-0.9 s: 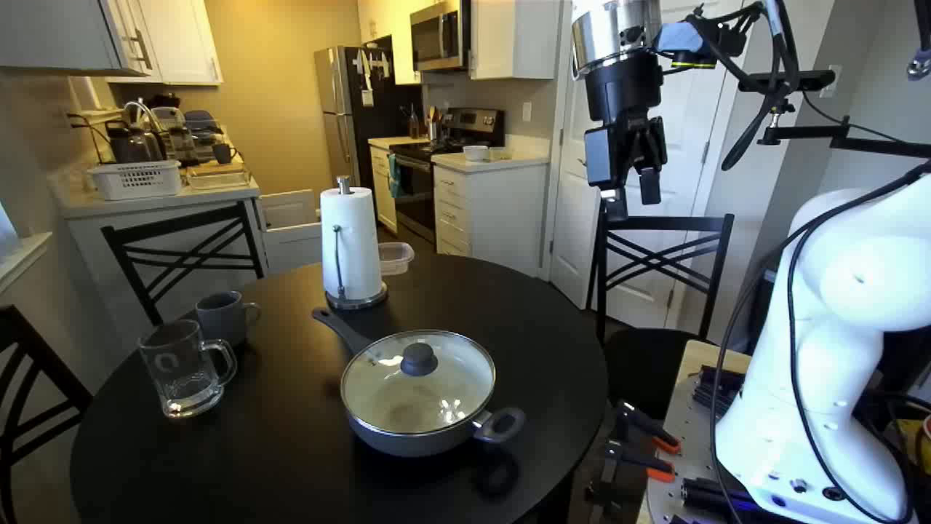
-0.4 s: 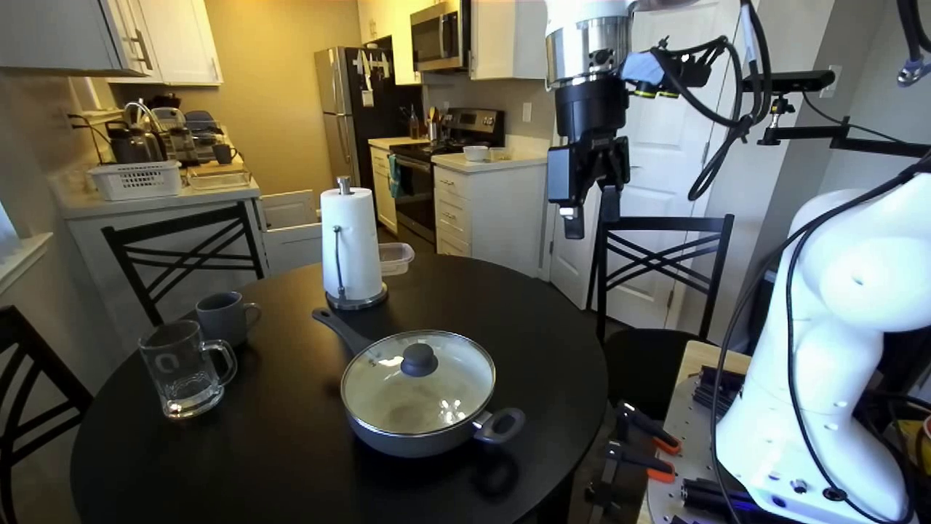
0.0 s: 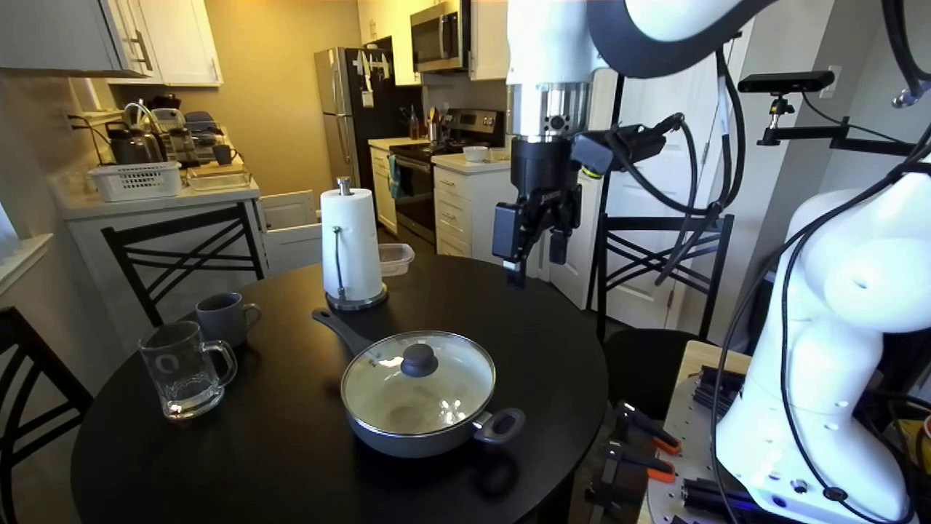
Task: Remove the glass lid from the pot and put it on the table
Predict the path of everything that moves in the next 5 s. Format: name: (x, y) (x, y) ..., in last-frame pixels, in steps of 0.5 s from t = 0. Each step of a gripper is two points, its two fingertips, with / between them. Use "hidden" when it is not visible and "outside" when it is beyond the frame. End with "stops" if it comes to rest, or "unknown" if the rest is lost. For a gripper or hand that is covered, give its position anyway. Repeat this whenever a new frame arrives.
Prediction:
gripper: (558, 261)/(520, 283) (522, 291)/(479, 318) (482, 306)/(435, 334) (474, 311)/(426, 339) (465, 318)/(417, 341) (448, 348)/(404, 368) (439, 336)/(396, 358) (442, 343)/(401, 365) (436, 346)/(391, 362) (439, 342)/(394, 357) (444, 346)/(399, 362)

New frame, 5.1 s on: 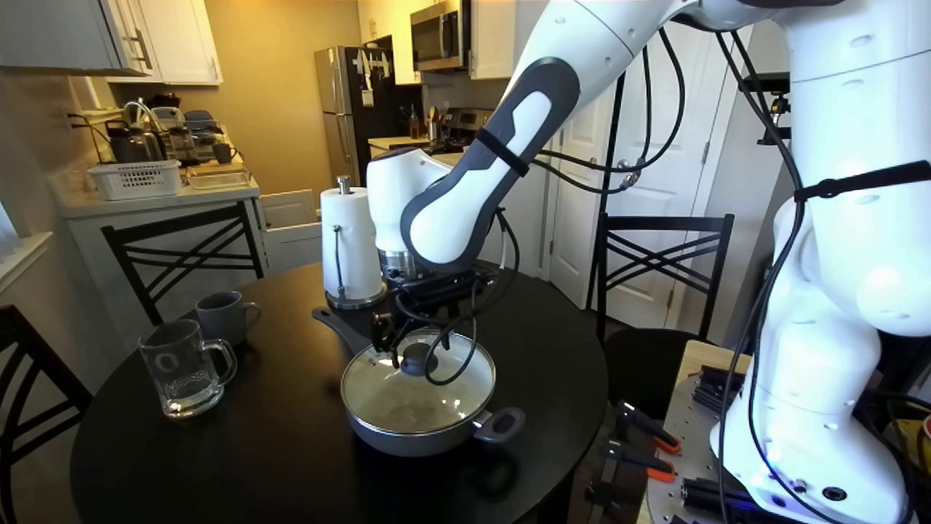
glass lid: (417, 380) (417, 380) (417, 380) (417, 380) (417, 380) (419, 375) (422, 342) (450, 317) (483, 301) (494, 308) (492, 329)
gripper: (444, 347)/(398, 364) (442, 351)/(395, 368) (444, 348)/(398, 364) (443, 349)/(400, 365) (434, 356)/(405, 365) (434, 352)/(406, 362) (439, 320)/(410, 326) (463, 300)/(438, 305) (496, 282)/(473, 284) (511, 296)/(489, 296) (503, 318)/(481, 317)

